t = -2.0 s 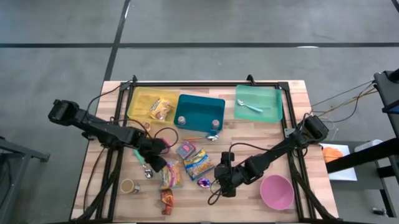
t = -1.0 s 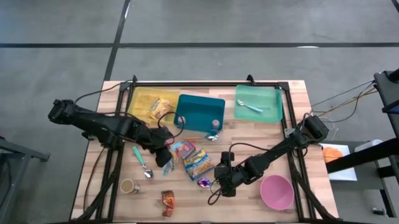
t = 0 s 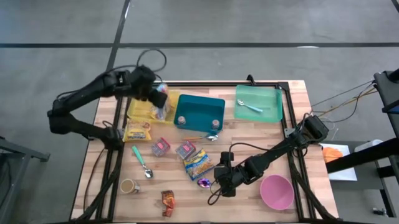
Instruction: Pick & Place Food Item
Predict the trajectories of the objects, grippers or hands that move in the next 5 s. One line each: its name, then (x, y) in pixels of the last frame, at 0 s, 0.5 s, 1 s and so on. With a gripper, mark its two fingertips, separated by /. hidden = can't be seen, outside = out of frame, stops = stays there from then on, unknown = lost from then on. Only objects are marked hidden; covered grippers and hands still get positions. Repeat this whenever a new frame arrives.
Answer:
colourful candy bag: (160, 103) (151, 94) (143, 94) (142, 99) (144, 103) (145, 104) (146, 104) (147, 104) (147, 104) hidden (147, 104)
robot's left gripper: (159, 95)/(159, 95) (151, 87)/(151, 87) (138, 86)/(138, 86) (139, 93)/(139, 93) (151, 100)/(151, 100) (151, 102)/(154, 104) (148, 103)/(155, 107) (152, 103)/(159, 108) (158, 113)/(163, 120) (157, 127)/(163, 133) (181, 130)/(185, 138)
robot's right gripper: (217, 181)/(217, 167) (217, 181)/(216, 167) (216, 177)/(215, 163) (217, 171)/(216, 158) (215, 171)/(212, 157) (215, 171)/(212, 158) (215, 171)/(212, 158) (215, 171)/(213, 158) (216, 171)/(213, 158) (217, 173)/(216, 159) (218, 180)/(218, 166)

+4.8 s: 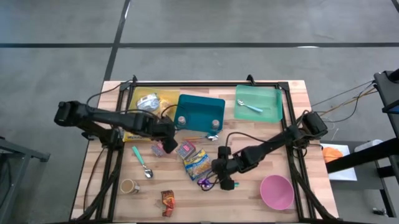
iridescent purple spoon: (218, 184) (218, 184) (218, 184) (218, 184) (218, 184) (218, 184) (218, 182) (222, 173) (240, 135) (250, 110) (253, 101)
robot's left gripper: (167, 132)/(172, 139) (188, 133)/(191, 142) (184, 135)/(186, 145) (183, 136)/(185, 145) (179, 137)/(181, 146) (179, 137)/(181, 146) (179, 137)/(181, 146) (184, 136)/(186, 145) (187, 134)/(188, 144) (182, 121)/(185, 130) (181, 118)/(185, 127)
robot's right gripper: (216, 177)/(215, 163) (215, 184)/(217, 169) (215, 186)/(216, 173) (217, 192)/(218, 178) (220, 197)/(219, 182) (217, 191)/(217, 185) (217, 184)/(217, 184) (221, 174)/(221, 174) (236, 137)/(236, 136) (249, 109)/(249, 109) (253, 98)/(253, 98)

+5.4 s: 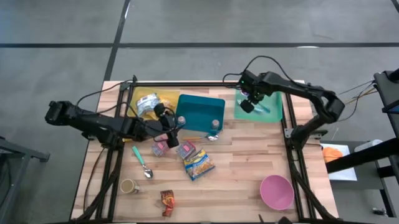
iridescent purple spoon: (255, 101) (255, 105) (254, 109) (253, 113) (252, 113) (252, 114) (251, 115) (251, 115) (251, 115) (251, 115) hidden
robot's left gripper: (181, 115)/(185, 124) (181, 108)/(185, 117) (187, 101)/(191, 109) (185, 100)/(188, 108) (184, 101)/(188, 109) (184, 101)/(188, 109) (184, 102)/(187, 109) (184, 102)/(187, 109) (184, 102)/(187, 109) (182, 104)/(186, 112) (179, 108)/(183, 115)
robot's right gripper: (253, 101)/(253, 100) (256, 105)/(256, 104) (251, 110)/(251, 110) (252, 115)/(252, 115) (250, 114)/(250, 114) (249, 114)/(249, 114) (248, 118)/(250, 115) (246, 117)/(250, 112) (246, 113)/(250, 108) (239, 122)/(242, 115) (223, 140)/(225, 132)

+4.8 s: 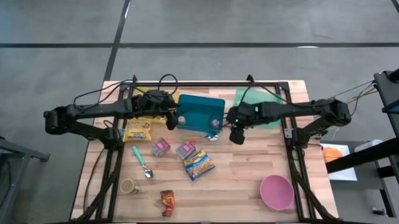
red snack packet: (168, 203) (167, 203) (167, 203) (167, 203) (166, 203) (166, 203) (167, 203) (168, 203) (176, 192) (185, 167) (193, 121)
robot's left gripper: (180, 106)/(184, 114) (178, 111)/(181, 119) (180, 144)/(179, 154) (168, 162)/(168, 172) (157, 180)/(162, 185) (156, 190)/(162, 195) (158, 193)/(163, 198) (163, 197)/(163, 197) (170, 190)/(170, 190) (178, 168)/(178, 168) (188, 123)/(188, 123)
robot's right gripper: (231, 130)/(233, 123) (218, 148)/(219, 141) (219, 134)/(222, 127) (222, 136)/(223, 130) (221, 136)/(223, 130) (220, 144)/(221, 137) (221, 153)/(221, 145) stops

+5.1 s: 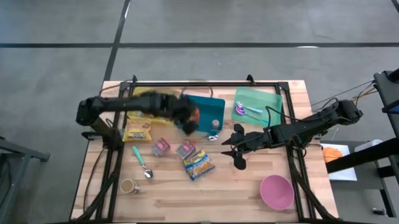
red snack packet: (194, 115) (189, 95) (187, 97) (186, 100) (185, 104) stops
robot's left gripper: (189, 115)/(189, 115) (184, 94)/(184, 94) (185, 98)/(185, 98) (181, 104)/(181, 104) (181, 105)/(181, 105) (181, 106)/(181, 106) (180, 105)/(182, 107) (177, 102)/(181, 106) (163, 117)/(167, 122) (147, 152)/(151, 159) (134, 169)/(137, 177)

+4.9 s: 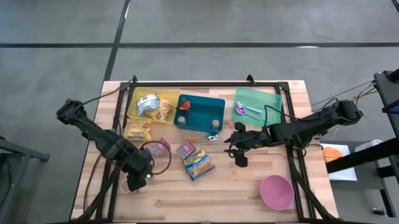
small jar with tan lid: (130, 187) hidden hidden hidden hidden hidden hidden hidden hidden hidden (145, 174)
robot's left gripper: (135, 168)/(138, 176) (130, 171)/(135, 179) (125, 179)/(134, 191) (120, 179)/(129, 193) (122, 178)/(131, 191) (123, 180)/(133, 193) (124, 179)/(133, 192) (124, 180)/(132, 193) (125, 183)/(132, 193) (127, 181)/(134, 191) (137, 174)/(144, 184)

